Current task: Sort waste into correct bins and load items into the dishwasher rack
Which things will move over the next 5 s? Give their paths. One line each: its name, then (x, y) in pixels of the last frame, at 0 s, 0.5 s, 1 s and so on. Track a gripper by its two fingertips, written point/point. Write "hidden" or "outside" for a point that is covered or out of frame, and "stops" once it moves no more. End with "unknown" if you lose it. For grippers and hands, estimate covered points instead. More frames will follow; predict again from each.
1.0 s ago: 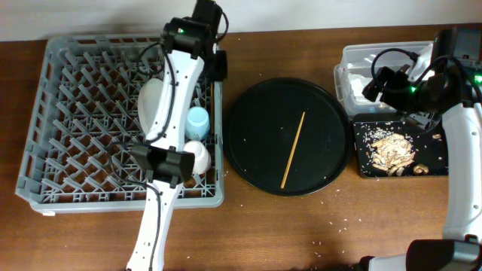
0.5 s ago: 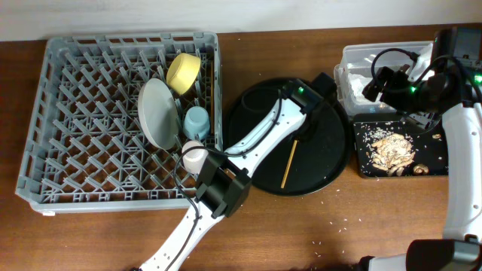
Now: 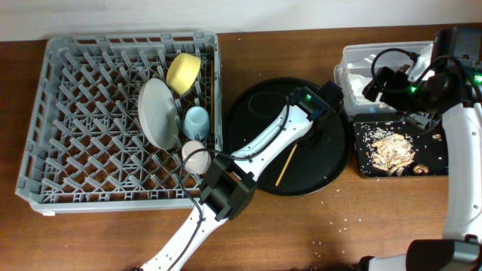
wooden chopstick: (294, 150) (254, 123) (215, 96) (208, 102) stops
robot's left gripper: (299, 140)/(299, 140) (219, 74)/(219, 74) (203, 70)/(203, 70) (204, 81)/(213, 81) (190, 57)/(216, 61) (153, 93)/(180, 93) (110, 159)/(150, 139) (105, 170)/(146, 150) stops
robot's right gripper: (363, 91)/(397, 111) (363, 91)/(397, 111) (363, 91)/(397, 111) (363, 91)/(397, 111) (363, 91)/(397, 111) (363, 91)/(397, 111) (363, 91)/(397, 111) (363, 91)/(397, 111) (359, 57)/(406, 60) (338, 155)/(378, 152) (334, 165)/(372, 161)

